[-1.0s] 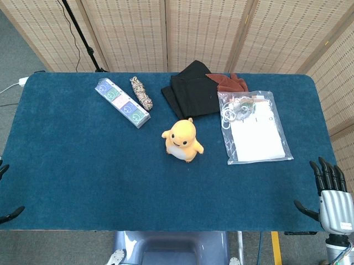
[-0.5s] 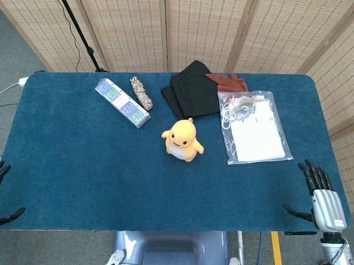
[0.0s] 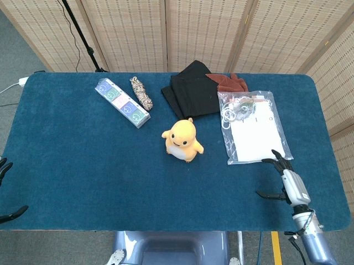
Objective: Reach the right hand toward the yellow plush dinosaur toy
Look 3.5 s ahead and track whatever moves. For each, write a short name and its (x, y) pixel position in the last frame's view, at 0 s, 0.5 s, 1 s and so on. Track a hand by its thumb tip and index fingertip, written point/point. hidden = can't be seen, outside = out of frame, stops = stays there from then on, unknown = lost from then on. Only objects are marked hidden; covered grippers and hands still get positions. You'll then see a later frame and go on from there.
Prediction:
left robot hand: (28, 206)/(12, 163) (29, 206)/(13, 162) (24, 204)/(5, 161) (21, 204)/(2, 160) (18, 204)/(0, 161) (17, 204)/(0, 161) stops
right robot hand: (257, 192)/(262, 160) (225, 181)/(229, 156) (205, 172)/(210, 150) (201, 166)/(209, 146) (199, 160)/(205, 143) (198, 158)/(203, 145) (197, 156)/(202, 145) (197, 152)/(202, 144)

